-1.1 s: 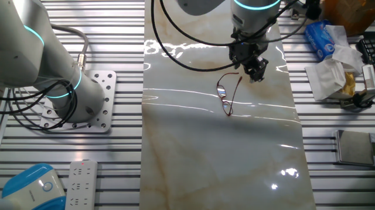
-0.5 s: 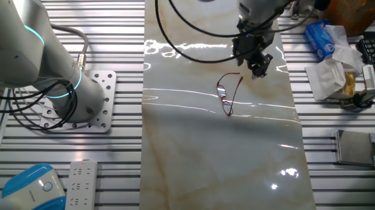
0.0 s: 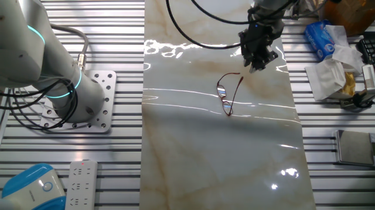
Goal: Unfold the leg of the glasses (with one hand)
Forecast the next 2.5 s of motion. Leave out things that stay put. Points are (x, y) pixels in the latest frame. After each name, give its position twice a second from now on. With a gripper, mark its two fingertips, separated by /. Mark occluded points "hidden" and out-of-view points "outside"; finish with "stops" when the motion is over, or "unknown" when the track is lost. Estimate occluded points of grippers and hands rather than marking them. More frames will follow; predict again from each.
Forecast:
gripper: (246, 67)/(251, 72) (239, 69)/(247, 78) (231, 73)/(237, 83) (217, 84)/(219, 90) (209, 87)/(211, 93) (200, 91)/(201, 97)

